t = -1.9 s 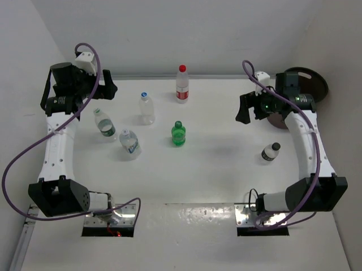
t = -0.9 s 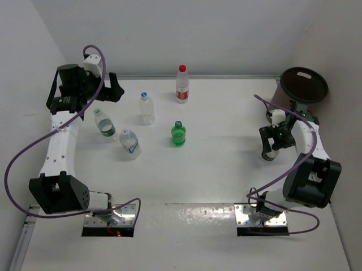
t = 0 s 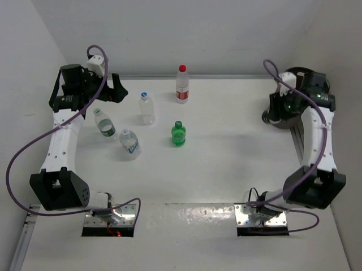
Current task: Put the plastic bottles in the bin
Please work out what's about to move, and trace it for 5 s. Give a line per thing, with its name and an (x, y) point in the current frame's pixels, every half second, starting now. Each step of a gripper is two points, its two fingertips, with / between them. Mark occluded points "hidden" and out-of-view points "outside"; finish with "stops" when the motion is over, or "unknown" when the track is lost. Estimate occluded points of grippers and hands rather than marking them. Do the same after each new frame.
small bottle with black cap and label: (274, 113) (308, 65) (309, 76) hidden hidden hidden hidden hidden hidden hidden hidden
green plastic bottle: (178, 134) (178, 134) (178, 134) (178, 134) (178, 134) (180, 133) (192, 126) (201, 126) (205, 124) (269, 81) (314, 61)
robot's left gripper: (109, 87)/(127, 92) (111, 87)/(128, 92) (113, 87)/(130, 94) (163, 104)/(170, 116) (174, 119)/(180, 128) (178, 122)/(181, 127) (185, 118)/(188, 122) (194, 113)/(197, 117) (196, 111)/(198, 115) (160, 72)/(173, 80) (149, 76)/(164, 83)
robot's right gripper: (269, 117)/(278, 114) (307, 65)/(321, 64) (298, 80)/(319, 79) (285, 77)/(308, 75) (267, 89)/(287, 88) (263, 92)/(281, 91) (236, 112)/(250, 105) (199, 130)/(206, 114) (200, 126)/(204, 118) (254, 86)/(263, 82) (315, 55)/(328, 57)

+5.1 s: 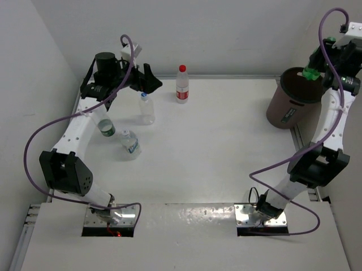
green plastic bottle: (318, 60) hidden hidden hidden hidden (304, 101) stops
clear unlabelled bottle with blue cap: (147, 109) (147, 109) (147, 109) (148, 109) (164, 93) (193, 101) (204, 97) (305, 65) (326, 60) (294, 89) (294, 89)
robot's left gripper: (146, 76)/(161, 83) (131, 80)/(149, 86) (135, 95)/(151, 101) (142, 102)/(153, 106) (159, 86)/(168, 91) (185, 92)/(190, 97) (185, 92)/(192, 98) (158, 65)/(171, 70) (165, 72)/(180, 78) (176, 66)/(192, 73) (183, 75)/(189, 78)
robot's right gripper: (314, 57)/(327, 59) (307, 62)/(327, 67) (291, 58)/(311, 61) (281, 66)/(299, 68) (222, 92)/(235, 82) (187, 113)/(199, 94) (196, 104)/(203, 93) (296, 66)/(311, 66) (324, 55)/(338, 60) (316, 52)/(338, 61) (295, 58)/(318, 61)

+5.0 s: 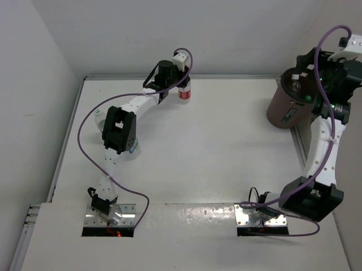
bottle with red cap and label: (184, 85) (192, 80) (208, 97) (223, 97) (298, 64) (321, 55) (307, 78) (309, 84) stops
robot's left gripper: (183, 75)/(189, 78) (190, 67)/(195, 70) (208, 85)/(211, 88) (204, 83)/(211, 89) (165, 62)/(174, 64) (166, 65)/(175, 67) (165, 66)/(174, 69) (144, 74)/(157, 79) (123, 112)/(137, 125) (119, 125)/(131, 135) (123, 132)/(128, 136)
robot's right gripper: (299, 56)/(321, 60) (231, 87)/(248, 77) (201, 101)/(213, 86) (204, 101)/(212, 92) (290, 55)/(304, 55) (323, 44)/(338, 48) (323, 39)/(350, 45) (304, 40)/(330, 41) (235, 97)/(249, 92) (216, 113)/(228, 104) (206, 121)/(217, 109)

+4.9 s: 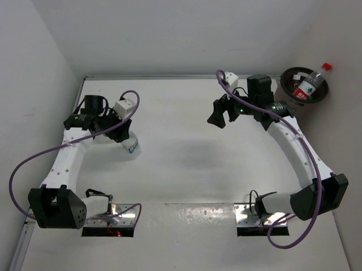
clear bottle with blue-green label: (130, 144) (146, 139) (168, 140) (178, 144) (197, 126) (212, 110) hidden (299, 51) hidden hidden (294, 78)
robot's left gripper: (122, 131)/(129, 137) (136, 127)/(140, 132) (157, 127)/(158, 133) (168, 128)/(168, 135) (167, 115)/(170, 133) (153, 96)/(160, 110) (157, 98)/(163, 108) (160, 99)/(166, 105) (162, 96)/(169, 101) (162, 97)/(170, 102) (151, 90)/(160, 95)
robot's right gripper: (208, 120)/(219, 108) (190, 124)/(200, 108) (172, 137)/(176, 116) (171, 147)/(172, 126) (176, 140)/(177, 127) (223, 69)/(235, 58) (264, 22)/(281, 18) (300, 31)/(316, 34) (294, 68)/(308, 73) (283, 75)/(302, 81) (268, 71)/(291, 75)

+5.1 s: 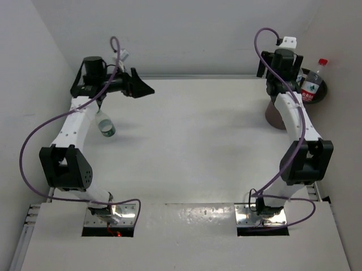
clear bottle with dark green label: (105, 125) (105, 125) (105, 125) (105, 125) (105, 125) (116, 121) (152, 110) (172, 112) (182, 115) (199, 104) hidden
robot's left gripper: (144, 87)/(154, 90) (92, 82)/(112, 83) (88, 107)/(108, 107) (92, 118)/(111, 117) (93, 113)/(109, 113) (103, 113)/(111, 114) (139, 93)/(145, 96) (165, 98)/(169, 100) (168, 97)/(172, 100) (142, 78)/(154, 81) (130, 70)/(143, 72)
robot's right gripper: (266, 68)/(289, 71) (251, 54)/(276, 51) (236, 72)/(258, 67) (230, 76)/(251, 69) (228, 77)/(249, 70) (215, 86)/(234, 76) (179, 102)/(192, 83) (159, 115)/(169, 95) (165, 109)/(171, 98) (177, 109)/(184, 98) (243, 41)/(258, 37)

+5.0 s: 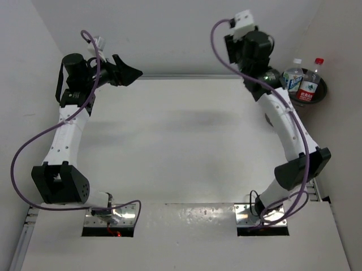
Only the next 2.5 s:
robot's left gripper: (129, 70)/(142, 72) (135, 74)/(147, 76) (136, 79)/(148, 81) (137, 82)/(149, 83) (138, 83)/(150, 84) (123, 73)/(140, 73)
robot's right gripper: (235, 46)/(250, 42) (310, 31)/(326, 34) (311, 52)/(325, 56) (313, 61)/(327, 65) (304, 59)/(328, 66) (278, 44)/(306, 46)

